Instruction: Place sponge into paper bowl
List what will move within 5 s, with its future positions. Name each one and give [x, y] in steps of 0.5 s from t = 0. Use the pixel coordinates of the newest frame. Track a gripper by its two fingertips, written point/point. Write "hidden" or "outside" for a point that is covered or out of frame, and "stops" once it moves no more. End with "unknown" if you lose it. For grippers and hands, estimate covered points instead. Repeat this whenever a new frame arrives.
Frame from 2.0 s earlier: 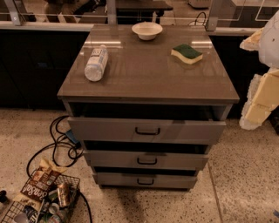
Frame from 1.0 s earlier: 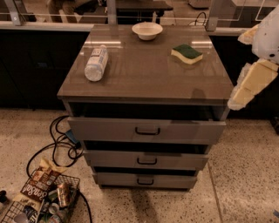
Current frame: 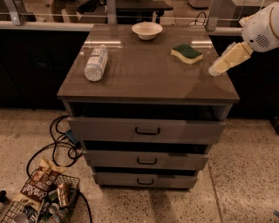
robot gripper: [212, 72]/[240, 22] [206, 68]/[237, 27] [202, 66]/[233, 31] [198, 66]/[230, 35] [194, 67]/[226, 43] [192, 67]/[224, 49] [194, 67]/[225, 51] [193, 62]/[225, 46] [193, 58]/[224, 41] [190, 53]/[222, 38] [184, 49]/[215, 37]

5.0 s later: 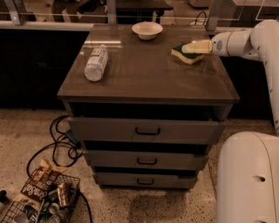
green and yellow sponge: [187, 54] [187, 54] [186, 54] [185, 54] [184, 54] [183, 54] [183, 54] [183, 52] [183, 46] [175, 34] [167, 21]
robot gripper: [184, 49]/[215, 37] [180, 50]/[211, 39] [179, 52]/[203, 44] [180, 54]/[196, 49] [180, 54]/[193, 50] [179, 54]/[192, 50] [179, 54]/[192, 50] [179, 52]/[192, 48] [179, 47]/[192, 42] [170, 35]/[183, 30] [162, 24]/[174, 19]

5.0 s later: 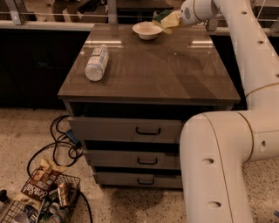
green and yellow sponge: [167, 21] [167, 20] [162, 13] [157, 8] [156, 8] [155, 10] [153, 11] [150, 13] stops
robot gripper: [162, 24]/[174, 19] [162, 22]/[174, 17] [156, 15]/[168, 11] [151, 9]/[163, 6] [150, 10]/[163, 7] [148, 13]/[161, 9] [146, 14]/[158, 10] [143, 16]/[155, 13] stops

